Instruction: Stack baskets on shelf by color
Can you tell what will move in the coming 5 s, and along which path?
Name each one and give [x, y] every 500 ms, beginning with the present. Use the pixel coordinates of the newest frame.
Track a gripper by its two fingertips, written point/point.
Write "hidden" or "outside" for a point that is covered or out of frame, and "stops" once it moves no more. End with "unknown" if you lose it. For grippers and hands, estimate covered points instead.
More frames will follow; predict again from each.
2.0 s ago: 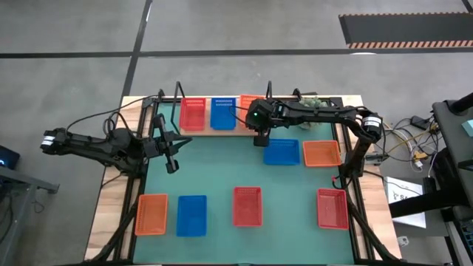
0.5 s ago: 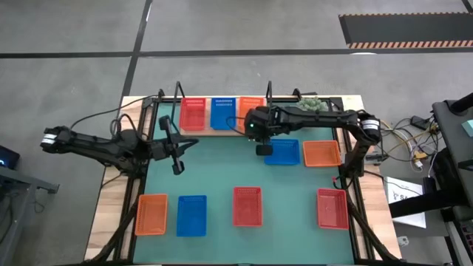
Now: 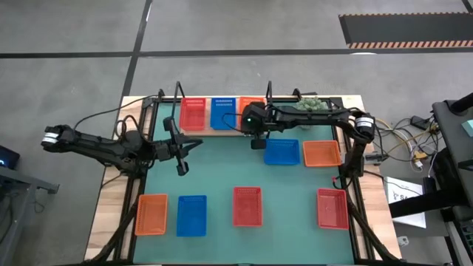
robot's right gripper: [248, 127]/[248, 127] [253, 127]/[253, 127] [255, 125]/[255, 125] [248, 121]/[248, 121] [247, 123]/[247, 123] [247, 123]/[247, 123] [243, 122]/[243, 122] [240, 125]/[240, 125] [239, 125]/[239, 125] [251, 120]/[251, 120] [243, 121]/[243, 121]

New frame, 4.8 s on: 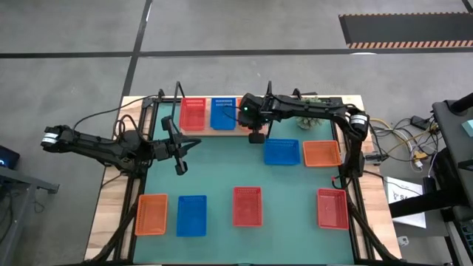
robot's left gripper: [200, 140]/[200, 140] [200, 140]/[200, 140] [200, 140]/[200, 140] [200, 140]/[200, 140] [200, 140]/[200, 140] [200, 140]/[200, 140] [200, 140]/[200, 140] [202, 141]/[202, 141] [218, 158]/[218, 158] [199, 208]/[199, 208] [180, 250]/[180, 250]
robot's right gripper: [246, 123]/[246, 123] [242, 125]/[242, 125] [242, 123]/[242, 123] [242, 135]/[242, 135] [247, 131]/[247, 131] [247, 131]/[247, 131] [249, 128]/[249, 128] [244, 155]/[244, 155] [251, 149]/[251, 149] [262, 148]/[262, 148] [262, 150]/[262, 150]

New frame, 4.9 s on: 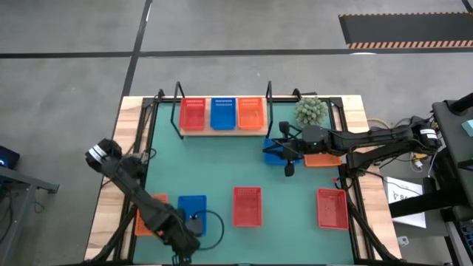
blue plastic basket: [191, 216] [191, 216] [191, 216] [194, 213] [201, 196] [213, 161] [224, 125] [223, 116] [222, 108] stops
robot's left gripper: [185, 246]/[185, 246] [177, 247]/[177, 247] [184, 231]/[183, 241] [193, 231]/[192, 234] [196, 220]/[196, 220] [211, 175]/[211, 176] [227, 129]/[227, 129] [224, 120]/[224, 120] stops

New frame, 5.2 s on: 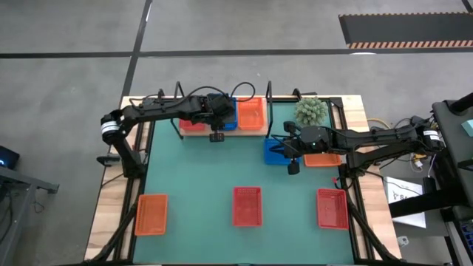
robot's left gripper: [223, 119]/[223, 122] [223, 117]/[223, 119] [222, 122]/[222, 123] [230, 143]/[230, 143] [223, 130]/[223, 130] [221, 123]/[221, 123] [217, 123]/[217, 123] [216, 125]/[216, 125] [215, 124]/[215, 124] [224, 134]/[224, 134] [236, 176]/[236, 176]

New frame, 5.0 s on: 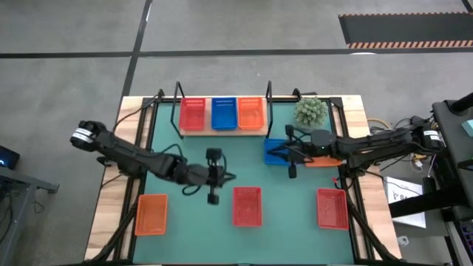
red plastic basket: [248, 206] [248, 206] [248, 206] [248, 206] [249, 203] [241, 191] [226, 163] [211, 134] [197, 111] [193, 103] [193, 105]
robot's left gripper: [236, 176]/[236, 176] [244, 203]/[244, 203] [243, 228]/[243, 229] [253, 217]/[252, 226] [253, 220]/[252, 224] [247, 214]/[247, 214] [227, 183]/[227, 183] [206, 144]/[206, 144] [199, 124]/[199, 124] [197, 117]/[197, 117] [196, 118]/[196, 118]
robot's right gripper: [266, 151]/[266, 151] [281, 149]/[281, 149] [282, 150]/[282, 150] [282, 155]/[282, 155] [282, 154]/[282, 154] [282, 152]/[282, 152] [282, 152]/[282, 152] [284, 148]/[284, 148] stops

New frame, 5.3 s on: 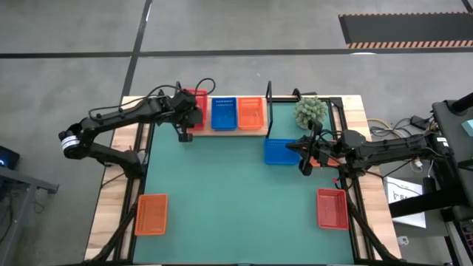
robot's left gripper: [198, 121]/[198, 121] [197, 122]/[197, 122] [197, 120]/[197, 122] [198, 114]/[198, 117] [197, 119]/[197, 119] [201, 118]/[201, 118] [200, 117]/[200, 117] [202, 119]/[202, 119] [205, 121]/[205, 121] [210, 122]/[210, 122] [221, 143]/[221, 143]
robot's right gripper: [287, 145]/[287, 145] [287, 145]/[287, 145] [287, 145]/[287, 145] [287, 145]/[287, 145] [287, 145]/[287, 145] [287, 145]/[287, 145] [286, 145]/[286, 145] [286, 145]/[286, 145] [286, 144]/[286, 144] [285, 144]/[285, 144] [272, 148]/[272, 148]

